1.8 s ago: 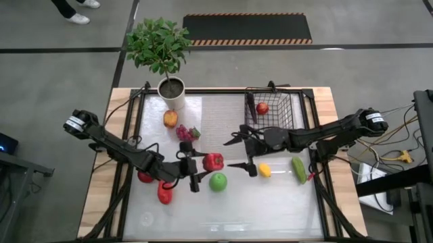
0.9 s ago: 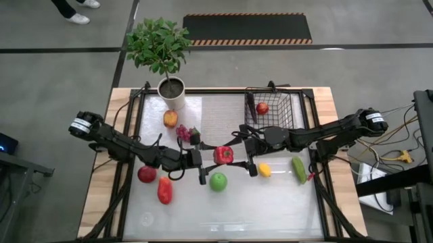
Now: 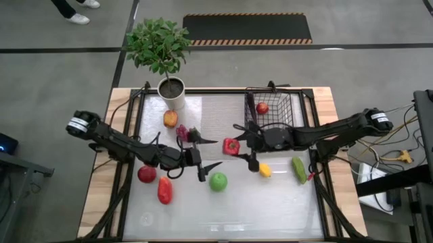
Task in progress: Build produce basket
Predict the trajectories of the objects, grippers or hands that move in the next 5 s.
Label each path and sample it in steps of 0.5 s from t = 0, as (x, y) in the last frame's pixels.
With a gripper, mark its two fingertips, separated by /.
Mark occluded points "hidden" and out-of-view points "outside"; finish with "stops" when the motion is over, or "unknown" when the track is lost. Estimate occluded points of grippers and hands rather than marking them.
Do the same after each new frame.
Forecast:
red bell pepper: (231, 146) (263, 116) hidden hidden hidden hidden hidden (266, 120) stops
robot's left gripper: (218, 142)/(222, 161) (212, 130)/(218, 148) (206, 126)/(213, 143) (200, 124)/(207, 140) (199, 124)/(206, 140) (199, 124)/(206, 140) (199, 125)/(206, 141) (206, 145)/(209, 163) (213, 166)/(213, 184) (217, 174)/(219, 190) (218, 172)/(220, 188)
robot's right gripper: (232, 153)/(232, 140) (259, 121)/(269, 115) (261, 115)/(271, 113) (257, 118)/(268, 116) (256, 120)/(269, 118) (257, 117)/(270, 114) (254, 122)/(264, 114) (252, 164)/(255, 148) (246, 185)/(245, 169) (247, 192)/(245, 176) (247, 193)/(246, 176)

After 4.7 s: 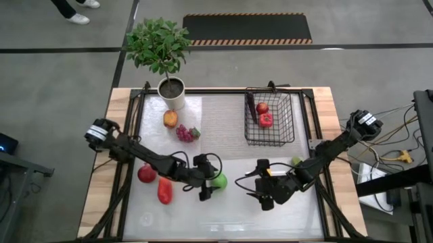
green apple: (218, 182) (219, 181) (220, 180) (229, 173) (223, 171) (217, 167) (218, 164) (219, 161) stops
robot's left gripper: (218, 171)/(220, 187) (219, 174)/(221, 189) (220, 172)/(222, 185) (228, 162)/(229, 178) (218, 160)/(216, 179) (212, 156)/(208, 174) (214, 153)/(211, 171) (215, 152)/(213, 170) (216, 148)/(214, 165) stops
robot's right gripper: (247, 193)/(246, 176) (247, 193)/(246, 176) (247, 192)/(246, 176) (248, 188)/(248, 172) (250, 191)/(252, 172) (243, 185)/(247, 167) (234, 179)/(236, 169) (233, 170)/(234, 165) (231, 167)/(233, 159) (230, 166)/(232, 158) (228, 165)/(229, 160)

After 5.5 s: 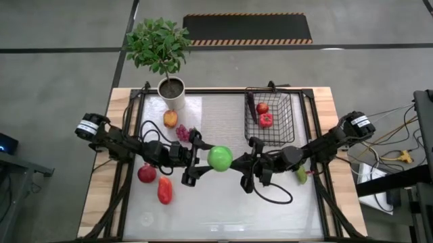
robot's right gripper: (228, 163)/(228, 163) (228, 163)/(228, 161) (228, 168)/(229, 161) (229, 163)/(229, 162) (228, 163)/(229, 163) (228, 163)/(228, 163) (226, 164)/(226, 164) (225, 163)/(225, 163) (223, 163)/(223, 163) (221, 161)/(221, 161) (230, 155)/(230, 155)

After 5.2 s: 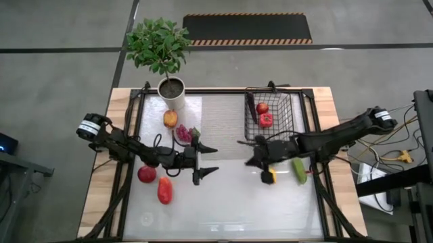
green apple: hidden (290, 157) hidden hidden hidden hidden (269, 162) (243, 161) stops
robot's left gripper: (218, 152)/(219, 168) (219, 151)/(220, 168) (219, 151)/(220, 167) (219, 151)/(220, 168) (219, 150)/(220, 168) (219, 150)/(220, 167) (220, 150)/(221, 167) (227, 153)/(227, 172) (236, 153)/(238, 173) (238, 152)/(240, 172) (239, 154)/(240, 170)
robot's right gripper: (246, 166)/(246, 165) (273, 171)/(273, 171) (289, 167)/(292, 164) (283, 172)/(294, 161) (280, 169)/(290, 157) (281, 167)/(289, 158) (263, 166)/(268, 155) (247, 170)/(246, 155) stops

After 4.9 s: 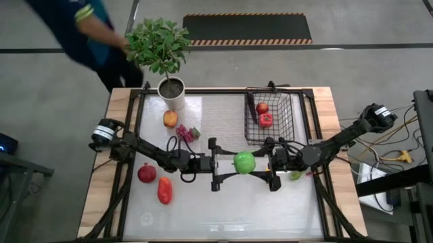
green apple: (244, 163) (244, 159) (245, 150) (250, 134) (257, 128) (268, 136) (266, 136) (266, 134) (264, 132) stops
robot's left gripper: (239, 154)/(240, 170) (238, 151)/(240, 166) (241, 143)/(244, 158) (245, 124)/(249, 138) (252, 121)/(254, 135) (266, 127)/(268, 141) (263, 126)/(265, 139) (262, 126)/(265, 138) (257, 114)/(261, 125) (253, 116)/(259, 128) (253, 115)/(259, 128)
robot's right gripper: (247, 170)/(246, 155) (255, 172)/(253, 153) (274, 165)/(272, 147) (284, 173)/(277, 156) (298, 198)/(281, 183) (318, 207)/(296, 199) (313, 207)/(292, 198) (311, 206)/(290, 197) (309, 206)/(288, 196) stops

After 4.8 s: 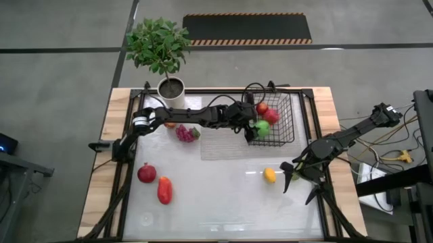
green apple: (262, 129) (268, 129) (273, 130) stops
robot's left gripper: (253, 116)/(259, 128) (255, 121)/(259, 135) (236, 129)/(240, 146) (222, 128)/(225, 145) (212, 137)/(215, 153) (199, 167)/(202, 180) (163, 174)/(175, 183) (157, 182)/(170, 190) (158, 186)/(171, 193) (159, 187)/(171, 194) (165, 186)/(172, 192)
robot's right gripper: (306, 205)/(286, 194) (284, 193)/(270, 177) (261, 161)/(261, 148) (266, 126)/(267, 125) (259, 117)/(259, 117) (257, 118)/(257, 118) (252, 116)/(252, 116) (251, 119)/(251, 119) (251, 121)/(251, 121) (252, 122)/(252, 121) (252, 125)/(252, 124)

